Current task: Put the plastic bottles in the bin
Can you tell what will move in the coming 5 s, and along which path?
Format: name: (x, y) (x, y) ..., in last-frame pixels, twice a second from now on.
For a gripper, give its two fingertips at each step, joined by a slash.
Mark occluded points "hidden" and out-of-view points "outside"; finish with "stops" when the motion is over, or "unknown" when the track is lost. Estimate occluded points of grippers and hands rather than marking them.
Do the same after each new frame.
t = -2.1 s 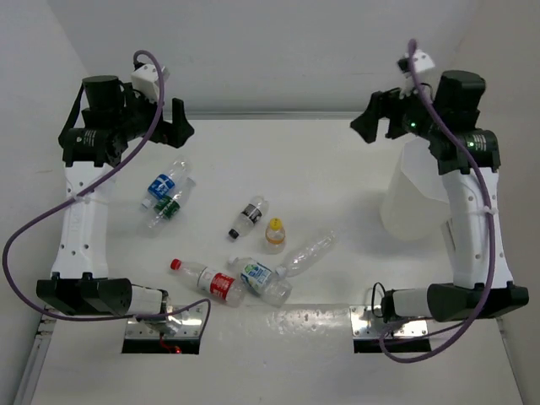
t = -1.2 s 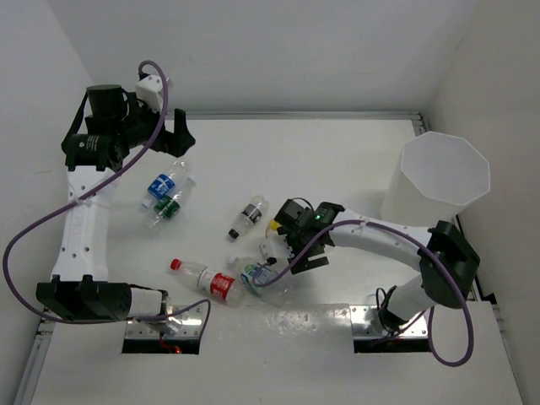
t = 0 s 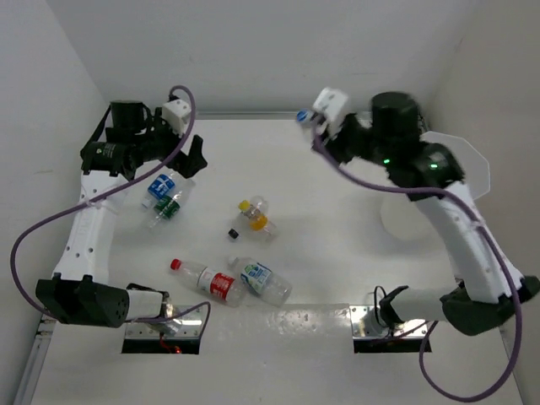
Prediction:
clear unlabelled bottle: (336, 125) (445, 101) (453, 137) (426, 181) (427, 192) (427, 192) hidden hidden hidden (427, 192) (427, 192)
bottle with blue-green-white label: (262, 280) (262, 280) (262, 280) (262, 278) (271, 244) (300, 132) (305, 128) (302, 130) (310, 134) (358, 118) (417, 124)
small yellow-capped bottle: (258, 220) (268, 231) (273, 230) hidden (273, 221) stops
small black-label bottle: (248, 218) (240, 211) stops
robot's left gripper: (184, 144)/(208, 163) (245, 165)/(253, 196) (278, 236)/(266, 264) (265, 263)/(249, 287) (271, 251)/(266, 269) (302, 134)/(305, 150) (314, 134)/(314, 147) (307, 135)/(305, 148) (318, 141)/(315, 154) (277, 128)/(275, 139) (242, 139)/(256, 152)
robot's right gripper: (312, 147)/(323, 129) (430, 94)/(454, 89) (442, 128)/(459, 131) (426, 132)/(460, 136) (406, 132)/(436, 125) (366, 113)/(369, 102) (304, 140)/(307, 116) (323, 124)/(337, 105) (302, 125)/(311, 111) (332, 107)/(343, 101) (412, 109)/(432, 107)

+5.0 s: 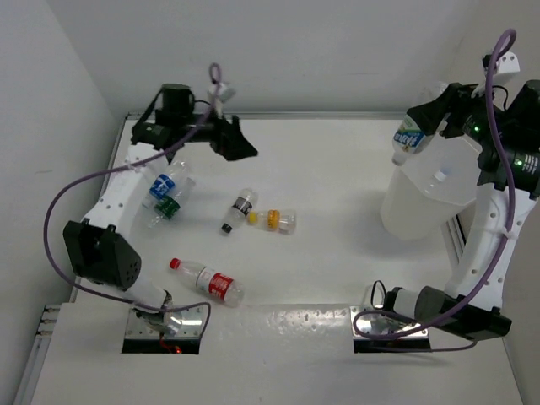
bottle with blue-green-white label: (418, 125) (449, 141) (431, 184) (422, 201) hidden hidden hidden hidden hidden (422, 202) (422, 202)
red-label bottle: (209, 282) (209, 282) (209, 282) (209, 282) (239, 234) (284, 164) (290, 157) (293, 155) (350, 123) (428, 92) (448, 137)
robot's left gripper: (242, 139)/(256, 152) (220, 178)/(237, 207) (209, 234)/(207, 261) (205, 261)/(198, 288) (215, 263)/(211, 282) (286, 170)/(289, 188) (298, 169)/(298, 180) (300, 167)/(301, 177) (281, 156)/(286, 167) (192, 159)/(219, 165) (166, 189)/(193, 197)
robot's right gripper: (412, 109)/(433, 107) (446, 117)/(470, 117) (431, 150)/(466, 150) (413, 151)/(446, 149) (379, 159)/(405, 150) (322, 150)/(334, 138) (306, 136)/(312, 127) (298, 131)/(301, 124) (308, 121)/(312, 117) (437, 67)/(456, 64) (448, 110)/(468, 109)

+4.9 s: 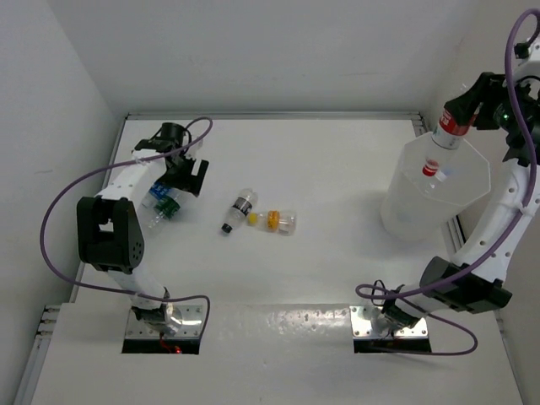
red-label bottle: (450, 132) (441, 160) (442, 190) (442, 193) (442, 193) (442, 193) (442, 193) (442, 193) (442, 193) (442, 193) hidden
green-label bottle: (169, 206) (169, 206) (181, 208) (228, 147) (279, 134) (304, 136) (436, 93) (447, 151) (427, 179) stops
blue-label bottle: (166, 181) (166, 182) (166, 184) (171, 188) (173, 189) (173, 189) (173, 190) (176, 198) (200, 177) (268, 114) (299, 138)
robot's left gripper: (170, 188)/(197, 195) (157, 205)/(183, 215) (172, 214)/(186, 220) (239, 135)/(248, 144) (289, 149)/(292, 155) (269, 144)/(278, 152) (176, 135)/(202, 145) (168, 186)/(190, 197) (189, 183)/(203, 190) (273, 93)/(276, 108) (316, 125)/(314, 138)
robot's right gripper: (448, 104)/(469, 104) (435, 133)/(454, 132) (415, 134)/(447, 132) (326, 121)/(341, 113) (288, 104)/(298, 98) (285, 104)/(289, 101) (444, 43)/(456, 42) (455, 105)/(467, 105) (413, 135)/(443, 134) (377, 85)/(394, 74) (307, 101)/(317, 89)

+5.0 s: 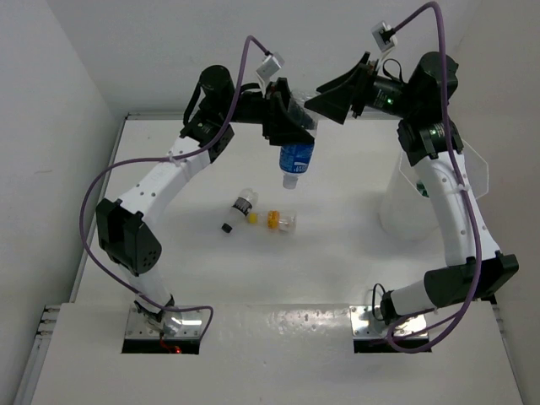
blue-label bottle: (299, 138) (299, 139) (394, 99) (448, 150) (449, 180) (428, 177) stops
small yellow-capped bottle: (273, 221) (273, 221) (273, 221) (273, 221) (273, 221) (274, 218) (285, 200) (310, 142) (314, 151) (335, 147) (451, 110)
robot's left gripper: (317, 126)/(315, 138) (317, 128)/(315, 140) (253, 128)/(273, 143) (242, 189)/(262, 205) (265, 196)/(279, 218) (271, 210)/(278, 234) (282, 193)/(288, 204) (312, 148)/(314, 158) (316, 153)/(316, 163) (312, 155)/(316, 169) (254, 124)/(266, 134)
robot's right gripper: (306, 102)/(316, 89) (298, 109)/(304, 101) (416, 60)/(429, 58) (455, 123)/(476, 121) (439, 154)/(468, 151) (416, 142)/(439, 138) (388, 142)/(400, 140) (326, 137)/(334, 126) (316, 142)/(326, 129) (326, 139)/(333, 131) (466, 84)/(494, 80)

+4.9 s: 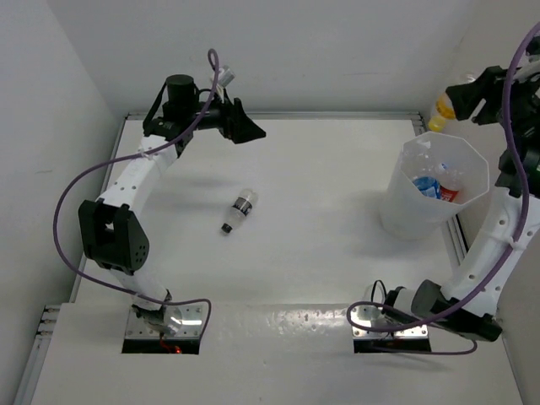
small yellow-capped bottle: (450, 102) (459, 147) (459, 163) (443, 154) (439, 152) (439, 152) (439, 152) hidden hidden hidden hidden
small black-label bottle: (240, 211) (240, 211) (240, 211) (240, 211) (240, 211) (240, 211) (237, 204) (275, 147) (298, 138) (311, 143) (315, 146)
robot's left gripper: (255, 123)/(267, 134) (248, 125)/(261, 136) (226, 145)/(244, 155) (217, 152)/(237, 162) (208, 172)/(228, 181) (217, 200)/(236, 212) (233, 208)/(242, 213) (275, 130)/(280, 140) (308, 139)/(305, 151) (321, 144)/(319, 155) (325, 145)/(324, 158)
robot's right gripper: (451, 88)/(476, 84) (458, 138)/(482, 137) (455, 139)/(478, 138) (438, 134)/(462, 133) (427, 121)/(464, 117) (417, 115)/(454, 109) (400, 130)/(429, 126) (347, 132)/(361, 123) (329, 116)/(330, 104) (317, 126)/(316, 114) (314, 131)/(317, 123)

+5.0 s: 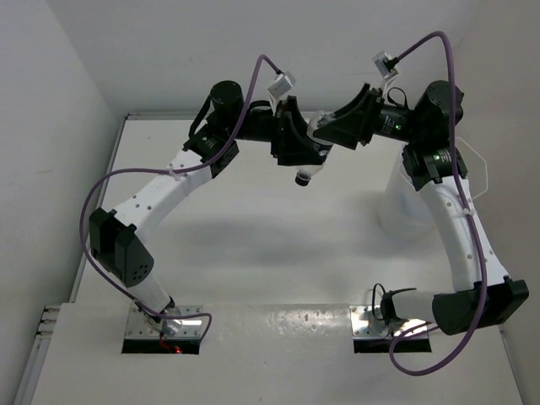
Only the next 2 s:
small black-label bottle: (316, 147) (415, 103) (456, 154) (453, 179) (451, 186)
robot's left gripper: (325, 144)/(324, 159) (257, 117)/(270, 127) (254, 121)/(268, 129) (247, 128)/(264, 138) (191, 135)/(214, 138)
robot's right gripper: (314, 131)/(317, 123) (407, 84)/(425, 80) (448, 126)/(477, 123) (435, 155)/(475, 152) (411, 109)/(447, 102)

